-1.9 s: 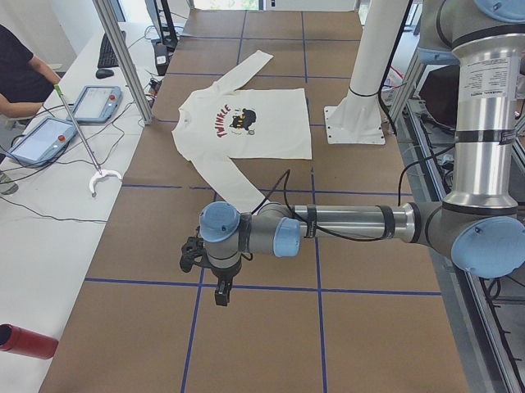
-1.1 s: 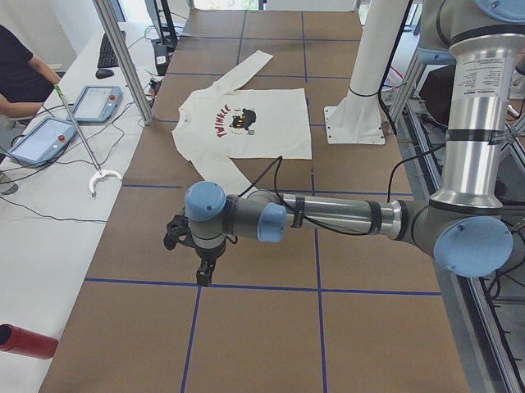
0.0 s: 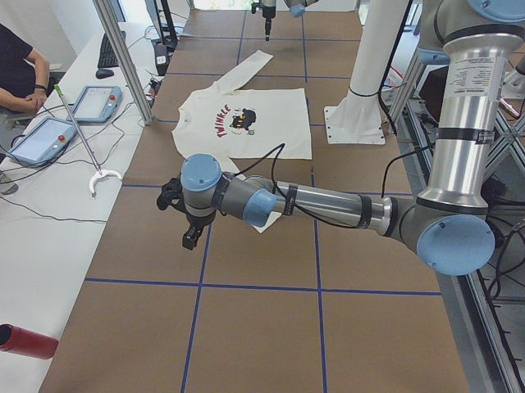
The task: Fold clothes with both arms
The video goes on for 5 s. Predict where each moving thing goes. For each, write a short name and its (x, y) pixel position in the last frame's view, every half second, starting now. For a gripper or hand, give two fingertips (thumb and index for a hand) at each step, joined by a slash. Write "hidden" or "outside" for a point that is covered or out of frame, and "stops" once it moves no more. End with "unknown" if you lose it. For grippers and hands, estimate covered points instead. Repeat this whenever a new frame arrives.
hand on the left: (36, 102)/(40, 107) (36, 98)/(41, 104) (35, 94)/(41, 101) (30, 90)/(36, 97) (21, 86)/(27, 92) (12, 83)/(19, 88) (17, 85)/(24, 89) (26, 89)/(33, 93) (37, 95)/(43, 100) outside outside
hand on the right: (27, 98)/(35, 107) (26, 95)/(34, 106) (25, 92)/(32, 104) (20, 89)/(25, 100) (13, 85)/(14, 95) (5, 81)/(3, 90) (10, 84)/(5, 91) outside outside outside outside
robot's right gripper: (268, 41)/(268, 35) (265, 49)/(266, 42) (266, 55)/(266, 48) (266, 57)/(266, 50) (266, 57)/(266, 50) (265, 57)/(265, 54) (263, 56)/(263, 56) (250, 58)/(250, 58) (221, 64)/(221, 64) (202, 88)/(202, 88) (208, 116)/(208, 116)

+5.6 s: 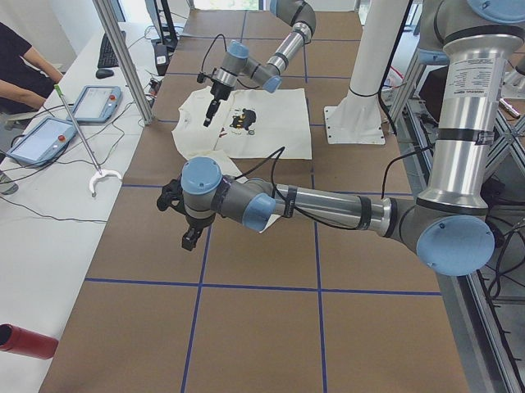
robot's left gripper: (193, 245)/(208, 220) (194, 240)/(205, 215) (214, 223)/(216, 201) (255, 212)/(248, 193) (266, 224)/(257, 206) (270, 230)/(260, 212) (271, 231)/(262, 214) (271, 231)/(263, 215) (269, 227)/(264, 218) (267, 216)/(266, 216) (263, 196)/(263, 196)
robot's right gripper: (205, 126)/(207, 124) (208, 126)/(212, 121) (219, 99)/(222, 90) (226, 69)/(228, 59) (237, 48)/(236, 40) (239, 45)/(238, 37) stops

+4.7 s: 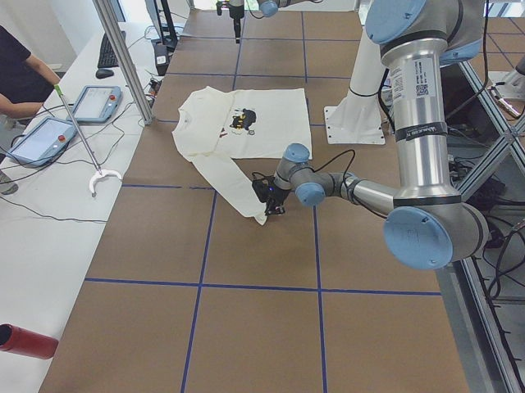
cream long-sleeved shirt: (238, 136) (238, 134) (239, 129) (240, 125) stops
robot's left gripper: (267, 211)/(267, 211) (254, 186)/(254, 186) (220, 133)/(220, 132) (207, 79)/(206, 78) (212, 69)/(212, 69) (222, 77)/(222, 76) (238, 70)/(235, 63) (237, 72)/(233, 57) (224, 85)/(221, 69) (206, 110)/(205, 94) (187, 129)/(187, 115)
robot's right gripper: (239, 44)/(238, 36) (244, 41)/(244, 33) (254, 36)/(255, 28) (256, 35)/(257, 27) (256, 36)/(257, 28) (255, 36)/(256, 28) (255, 36)/(256, 28) (254, 36)/(255, 28) (249, 40)/(252, 32) (248, 47)/(251, 40) (248, 48)/(251, 41)

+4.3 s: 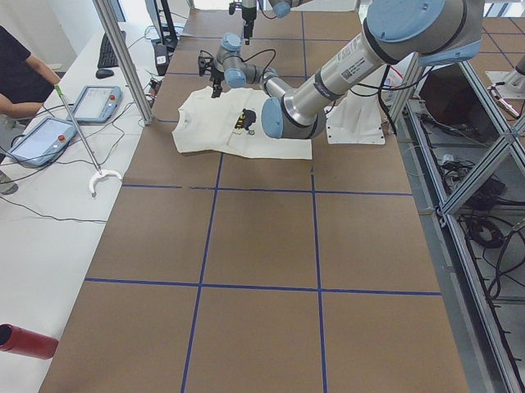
robot's left gripper: (213, 97)/(212, 82) (195, 121)/(195, 106) (183, 141)/(183, 128) (186, 151)/(186, 139) (188, 150)/(188, 140) (187, 148)/(187, 147) (185, 148)/(185, 148) (179, 158)/(179, 157) (176, 162)/(176, 158) (180, 155)/(183, 140) (211, 143)/(214, 126)
robot's right gripper: (248, 45)/(251, 38) (248, 48)/(251, 40) (248, 48)/(251, 41) (248, 48)/(251, 41) (248, 48)/(251, 41) (248, 48)/(251, 41) (248, 49)/(251, 41) (248, 49)/(251, 41) (247, 49)/(250, 42) (249, 51)/(252, 44) (263, 70)/(266, 62)

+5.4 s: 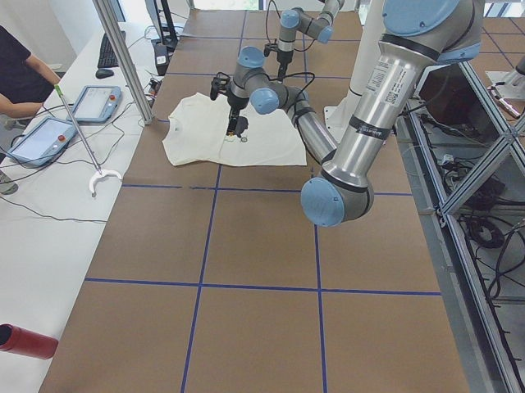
robot's left gripper: (229, 132)/(232, 115) (233, 129)/(236, 112) (235, 128)/(238, 111) (236, 128)/(239, 111) (236, 128)/(238, 111) (245, 132)/(246, 116) (278, 145)/(275, 130) (291, 162)/(287, 148) (301, 165)/(297, 153) (301, 168)/(298, 156) (303, 166)/(300, 157)
robot's right gripper: (279, 86)/(282, 78) (291, 97)/(294, 88) (292, 98)/(295, 89) (292, 99)/(295, 91) (294, 97)/(294, 96) (294, 96)/(294, 95) (294, 91)/(294, 91) (291, 88)/(291, 88) stops

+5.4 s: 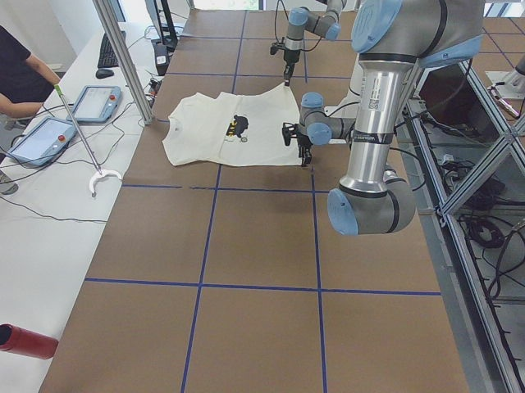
cream long-sleeved shirt: (235, 129) (235, 127) (235, 126) (235, 125) (249, 123) (264, 121) (273, 120) (264, 120) (259, 121) stops
robot's left gripper: (303, 167)/(300, 158) (302, 166)/(300, 159) (301, 161)/(301, 159) (303, 149)/(303, 148) (319, 132)/(319, 131) (345, 114)/(345, 112) (328, 104)/(328, 103) (291, 117)/(291, 116) (260, 130)/(260, 129) (240, 138)/(240, 137) (236, 146)/(236, 145)
robot's right gripper: (287, 86)/(287, 86) (287, 86)/(287, 86) (286, 86)/(286, 85) (288, 78)/(288, 78) (309, 65)/(309, 65) (329, 54)/(329, 54) (306, 60)/(306, 60) (272, 58)/(272, 58) (255, 69)/(255, 69) (246, 75)/(246, 75) (241, 77)/(241, 77)

